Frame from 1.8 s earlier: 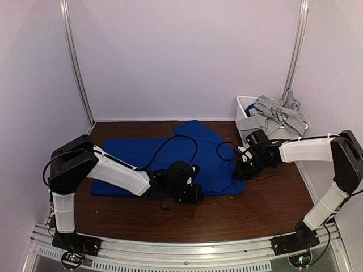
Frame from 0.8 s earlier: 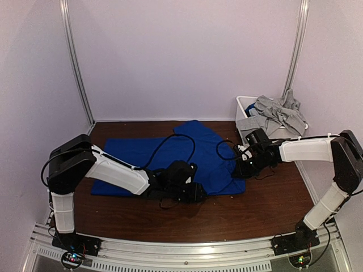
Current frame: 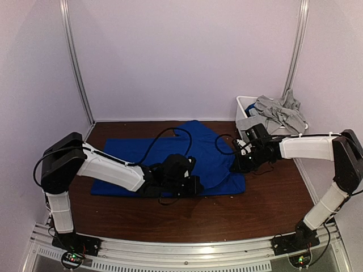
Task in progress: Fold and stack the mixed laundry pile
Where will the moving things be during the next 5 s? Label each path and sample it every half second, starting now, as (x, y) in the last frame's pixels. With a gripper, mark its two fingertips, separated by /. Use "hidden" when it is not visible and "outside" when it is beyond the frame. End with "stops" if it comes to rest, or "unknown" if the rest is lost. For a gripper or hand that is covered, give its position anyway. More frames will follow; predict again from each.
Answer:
blue T-shirt: (171, 164) (171, 164) (171, 164) (171, 164) (171, 164) (171, 164) (171, 164) (171, 164) (170, 168) (168, 176) (168, 181)
robot's left gripper: (202, 188)/(203, 188) (189, 172)/(190, 172) (185, 166)/(185, 166) (162, 161)/(172, 158) (190, 165)/(200, 166) (192, 168)/(202, 169) (170, 151)/(181, 151) (133, 176)/(145, 175) (110, 190)/(121, 186) (98, 208)/(108, 202) (101, 168)/(118, 161)
robot's right gripper: (230, 170)/(230, 170) (222, 158)/(223, 158) (219, 154)/(219, 154) (215, 142)/(222, 144) (225, 163)/(231, 164) (227, 178)/(232, 179) (229, 182)/(234, 182) (221, 167)/(226, 168) (221, 178)/(226, 178) (220, 201)/(225, 200) (215, 150)/(222, 150)

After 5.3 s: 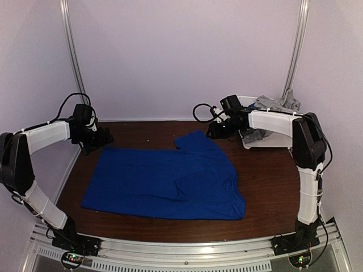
robot's left gripper: (98, 148)/(114, 140) (96, 148)/(112, 141) (96, 150)/(112, 143) (90, 142)/(105, 139) (100, 140)/(110, 142) (106, 136)/(113, 139) (110, 139)/(115, 142) (111, 142)/(115, 145) (109, 144)/(113, 146) (111, 144)/(111, 144) (110, 143)/(110, 143)
robot's right gripper: (208, 136)/(214, 135) (213, 148)/(220, 147) (212, 145)/(216, 144) (219, 141)/(219, 141) stops

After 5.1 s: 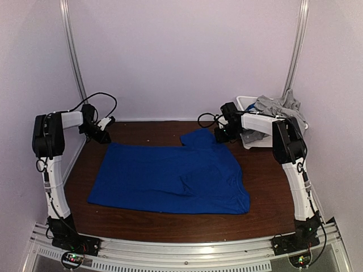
blue T-shirt: (172, 177) (172, 177) (172, 177) (172, 176) (172, 176) (172, 177) (172, 179) (171, 181) (171, 184) (171, 186) (170, 186)
robot's left gripper: (109, 141)/(111, 142) (109, 138)/(113, 141) (111, 143)/(114, 145) (113, 144)/(113, 144) (110, 137)/(110, 137) (108, 147)/(108, 147) (101, 150)/(101, 150) (95, 156)/(96, 156) (95, 161)/(95, 161) (94, 165)/(94, 165) (93, 165)/(93, 166)
robot's right gripper: (218, 141)/(218, 141) (218, 140)/(218, 140) (218, 140)/(218, 140) (218, 140)/(218, 140) (218, 135)/(219, 135) (221, 137)/(221, 137) (224, 141)/(224, 141) (226, 156)/(226, 156) (227, 161)/(227, 161) (228, 164)/(228, 164) (228, 168)/(228, 168)

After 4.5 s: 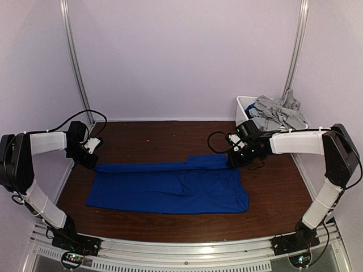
robot's left gripper: (94, 165)/(94, 165) (93, 165)/(93, 166) (93, 165)/(93, 165) (92, 166)/(96, 168) (106, 138)/(112, 142) (159, 143)/(165, 145) (186, 153)/(191, 153) (187, 157)/(193, 158) (191, 158)/(192, 158) (189, 156)/(189, 156) (190, 168)/(190, 168)
robot's right gripper: (228, 164)/(228, 164) (228, 168)/(228, 168) (226, 170)/(226, 170) (224, 174)/(231, 172) (220, 148)/(229, 146) (222, 152)/(230, 151) (222, 156)/(229, 156) (221, 160)/(227, 160) (221, 158)/(222, 158) (223, 151)/(223, 151) (225, 164)/(225, 164)

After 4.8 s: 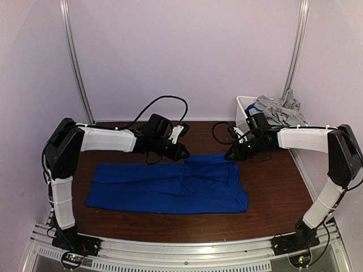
blue T-shirt: (171, 186) (170, 187) (168, 188) (168, 188) (168, 188) (168, 188) (168, 188) (168, 188) (168, 188) (166, 186) (154, 174)
robot's left gripper: (189, 156)/(189, 156) (186, 186)/(186, 187) (184, 185)/(184, 185) (182, 185)/(184, 187) (173, 188)/(176, 192) (186, 181)/(190, 184) (183, 189)/(186, 192) (175, 191)/(178, 194) (167, 170)/(171, 174) (146, 172)/(152, 173) (117, 179)/(124, 179)
robot's right gripper: (225, 158)/(225, 158) (222, 186)/(222, 186) (220, 190)/(220, 190) (221, 194)/(225, 194) (218, 193)/(225, 191) (215, 185)/(220, 184) (216, 197)/(220, 197) (218, 209)/(223, 208) (210, 187)/(217, 186) (211, 191)/(219, 189) (194, 156)/(202, 153)

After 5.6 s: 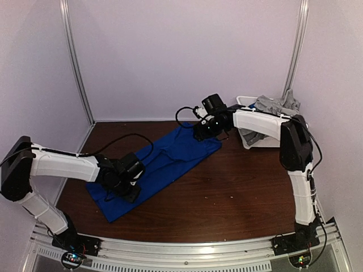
blue T-shirt: (151, 171) (155, 174) (169, 187) (175, 192) (175, 187) (176, 185) (176, 184) (178, 184) (183, 184) stops
robot's left gripper: (130, 193)/(135, 196) (145, 206)/(148, 209) (194, 216)/(197, 219) (159, 146)/(163, 147) (155, 154)/(158, 154) (146, 163)/(150, 163) (151, 188)/(155, 190) (162, 204)/(166, 205) (167, 202)/(172, 204) (146, 207)/(153, 211) (148, 237)/(155, 240)
robot's right gripper: (194, 137)/(205, 134) (205, 145)/(216, 142) (215, 137)/(225, 136) (208, 146)/(216, 145) (203, 147)/(207, 146) (195, 140)/(201, 138) (199, 132)/(207, 131) (198, 170)/(205, 169) (203, 167)/(210, 166) (216, 188)/(224, 187) (221, 228)/(229, 227)

